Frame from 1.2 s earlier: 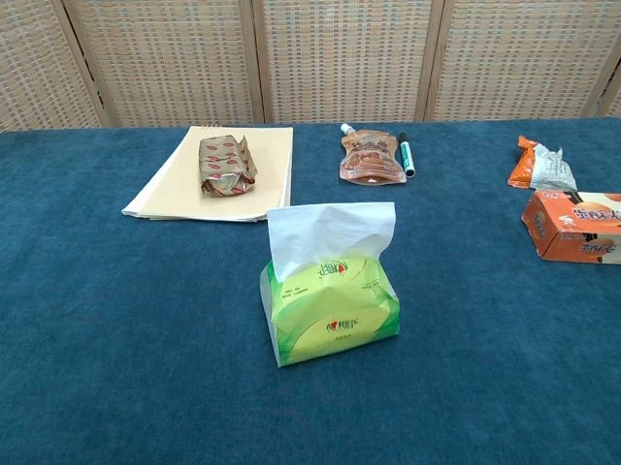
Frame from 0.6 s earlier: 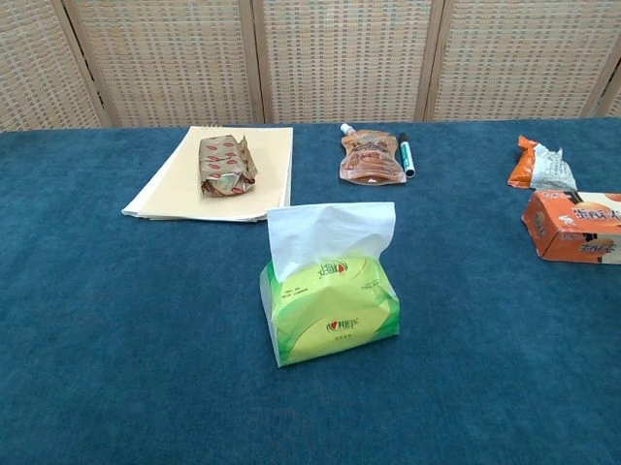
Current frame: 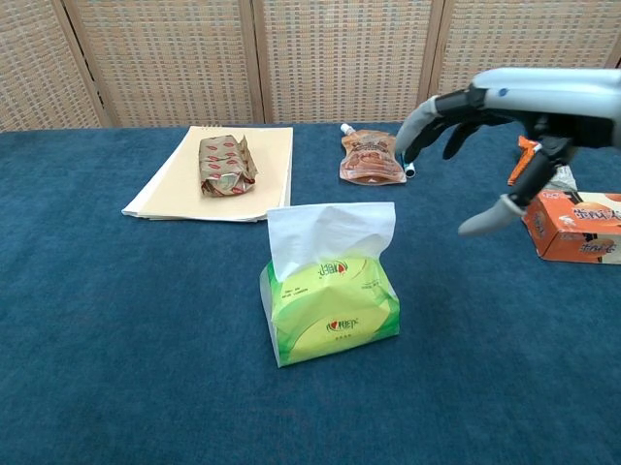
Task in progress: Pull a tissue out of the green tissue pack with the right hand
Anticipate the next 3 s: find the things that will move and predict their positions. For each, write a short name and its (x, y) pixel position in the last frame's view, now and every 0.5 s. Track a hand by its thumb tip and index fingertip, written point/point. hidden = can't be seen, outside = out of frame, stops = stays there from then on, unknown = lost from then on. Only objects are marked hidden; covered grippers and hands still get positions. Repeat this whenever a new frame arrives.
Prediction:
white tissue: (330, 240) (328, 240) (328, 203) (379, 112) (420, 83) (412, 138) (417, 140)
right robot hand: (460, 231)/(398, 151) (349, 248)/(323, 208) (335, 168)/(325, 148) outside outside (430, 94)/(432, 77) (448, 99)/(452, 87)

